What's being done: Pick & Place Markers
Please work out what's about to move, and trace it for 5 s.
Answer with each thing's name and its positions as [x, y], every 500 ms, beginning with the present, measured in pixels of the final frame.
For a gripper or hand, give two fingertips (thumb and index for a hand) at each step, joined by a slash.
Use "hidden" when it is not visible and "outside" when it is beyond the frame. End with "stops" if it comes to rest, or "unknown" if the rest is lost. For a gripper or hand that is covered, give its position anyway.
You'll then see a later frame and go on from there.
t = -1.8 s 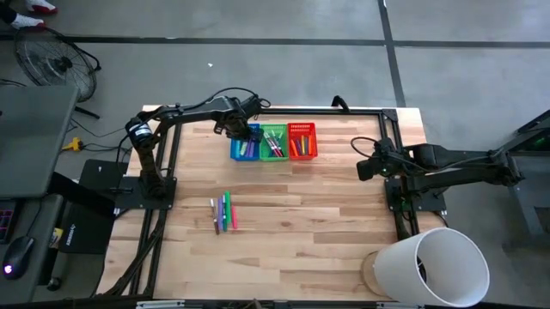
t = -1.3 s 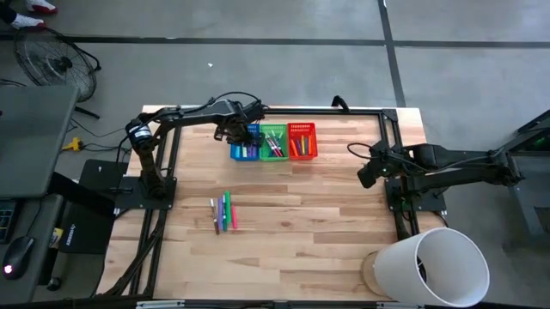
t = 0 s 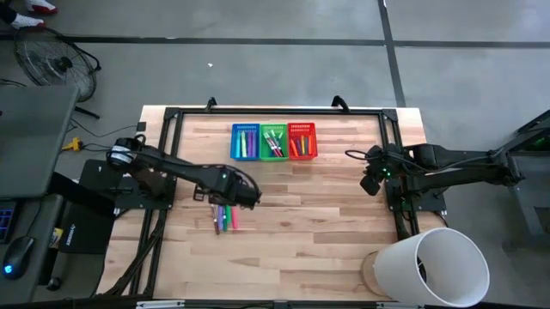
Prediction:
pink marker: [234, 217] [234, 217] [234, 217] [234, 217] [234, 217] [234, 217] hidden hidden hidden hidden [302, 185]
purple marker: [220, 214] [220, 214] [220, 214] [219, 214] [218, 215] [217, 215] [206, 215] [201, 215] [196, 215] stops
green and white pen: [224, 213] [224, 213] [224, 213] [224, 213] [223, 213] [222, 214] [211, 214] [208, 213] [206, 213] stops
brown and white pen: [214, 216] [214, 216] [214, 216] [214, 217] [213, 217] [212, 217] [201, 217] [193, 216] [185, 214] [177, 213] [178, 213]
robot's left gripper: [222, 198]/[227, 199] [231, 209]/[237, 209] [239, 216]/[245, 216] [235, 221]/[241, 221] [232, 220]/[238, 220] [232, 221]/[238, 220] [233, 223]/[238, 223] [234, 223]/[238, 223] [235, 222]/[237, 222] [247, 213]/[248, 214] [283, 197]/[284, 198]
robot's right gripper: [364, 172]/[366, 169] [364, 172]/[366, 169] [364, 170]/[366, 167] [363, 170]/[366, 167] [363, 170]/[366, 167] [363, 170]/[366, 167] [363, 171]/[366, 168] [363, 171]/[365, 168] [363, 171]/[365, 168] [362, 172]/[364, 169] [343, 176]/[344, 173]

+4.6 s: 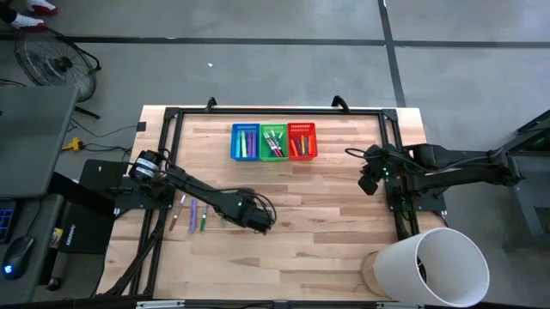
pink marker: hidden [302, 185] [315, 174] [320, 170] [321, 170] [321, 171] [322, 167] [322, 162] [311, 157] hidden hidden
human hand: outside outside outside outside outside outside outside outside outside [346, 307]/[349, 303] [336, 304]/[341, 296]
robot's left gripper: [249, 212]/[251, 212] [289, 194]/[290, 195] [317, 177]/[318, 178] [318, 177]/[319, 178] [318, 177]/[319, 178] [318, 177]/[319, 178] [317, 176]/[320, 181] [303, 175]/[306, 179] [277, 154]/[281, 158] [259, 143]/[262, 147] [262, 148]/[263, 153]
robot's right gripper: [361, 172]/[363, 169] [341, 177]/[342, 173] [333, 176]/[333, 172] [325, 175]/[325, 167] [317, 176]/[316, 168] [316, 170]/[316, 168] [316, 167]/[316, 165] [318, 161]/[318, 160] [309, 160]/[309, 158] [298, 146]/[297, 144] [305, 145]/[304, 145]

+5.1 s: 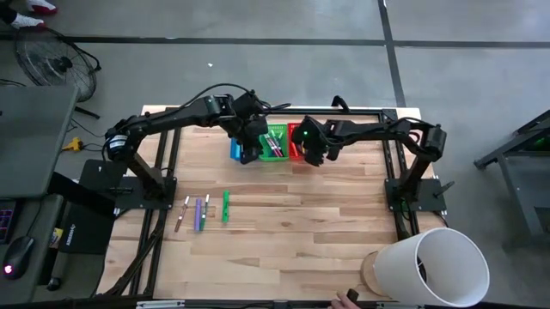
robot's left gripper: [262, 148]/[263, 153] [263, 151]/[263, 156] [257, 151]/[257, 156] [248, 143]/[250, 147] [237, 141]/[240, 145] [229, 158]/[233, 160] [228, 179]/[233, 180] [225, 194]/[231, 194] [226, 203]/[231, 203] [223, 203]/[229, 204] [225, 207]/[230, 208]
robot's right gripper: [307, 147]/[305, 146] [309, 148]/[306, 147] [302, 133]/[299, 129] [303, 116]/[303, 111] [313, 118]/[316, 113] [309, 143]/[311, 138] [314, 152]/[316, 147] [315, 153]/[316, 148] [315, 153]/[316, 148] [320, 157]/[321, 152] [326, 167]/[326, 162]

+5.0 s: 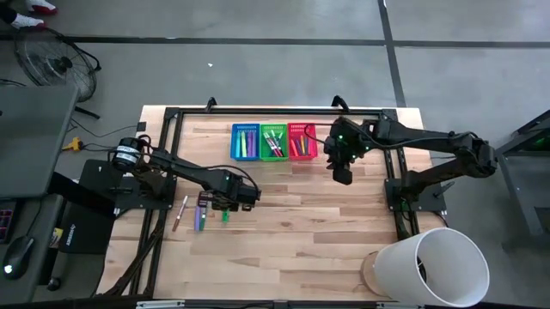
green marker: [225, 207] [225, 207] [225, 207] [228, 207] [231, 207] [234, 206] [248, 194] [255, 161] [249, 140] stops
robot's left gripper: [225, 207]/[230, 208] [224, 208]/[229, 208] [222, 208]/[233, 209] [224, 218]/[232, 219] [227, 220]/[230, 220] [233, 216]/[236, 216] [248, 204]/[251, 204] [257, 165]/[260, 166] [249, 143]/[252, 143] [245, 145]/[248, 145] [243, 149]/[246, 149]
robot's right gripper: [326, 167]/[326, 162] [335, 179]/[335, 174] [334, 179]/[334, 175] [333, 179]/[334, 174] [334, 179]/[334, 175] [334, 179]/[334, 175] [335, 177]/[335, 172] [338, 163]/[338, 159] stops

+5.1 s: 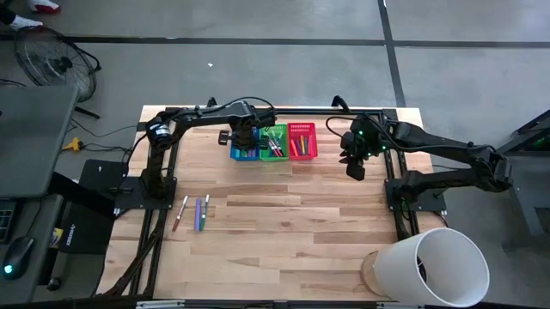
robot's left gripper: [242, 149]/[246, 149] [242, 148]/[248, 149] [247, 139]/[254, 141] [227, 145]/[234, 148] [215, 173]/[222, 175] [211, 197]/[218, 198] [209, 203]/[216, 204] [193, 198]/[200, 199] [179, 204]/[186, 205] [180, 206]/[188, 207] [181, 208]/[188, 208]
robot's right gripper: [339, 161]/[340, 157] [339, 162]/[340, 157] [344, 164]/[344, 159] [344, 164]/[345, 160] [346, 165]/[346, 161] [345, 165]/[346, 161] [345, 165]/[346, 161] [345, 165]/[346, 160] [345, 165]/[346, 160] [345, 165]/[346, 160] [346, 172]/[347, 168]

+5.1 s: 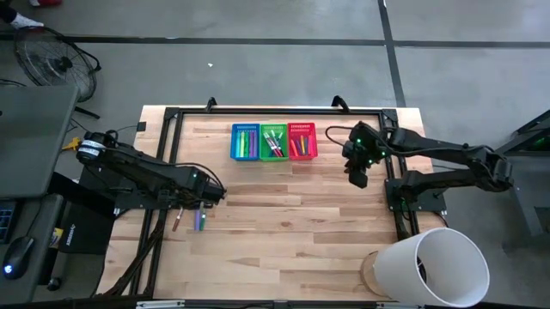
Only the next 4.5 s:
brown and white pen: [180, 214] [177, 216] [174, 218] [172, 220] [170, 222] stops
robot's left gripper: [181, 208]/[188, 209] [176, 213]/[183, 213] [173, 221]/[180, 222] [180, 222]/[187, 225] [178, 209]/[184, 211] [179, 211]/[186, 213] [178, 215]/[185, 216] [195, 215]/[203, 215] [201, 216]/[208, 215] [202, 210]/[209, 209]

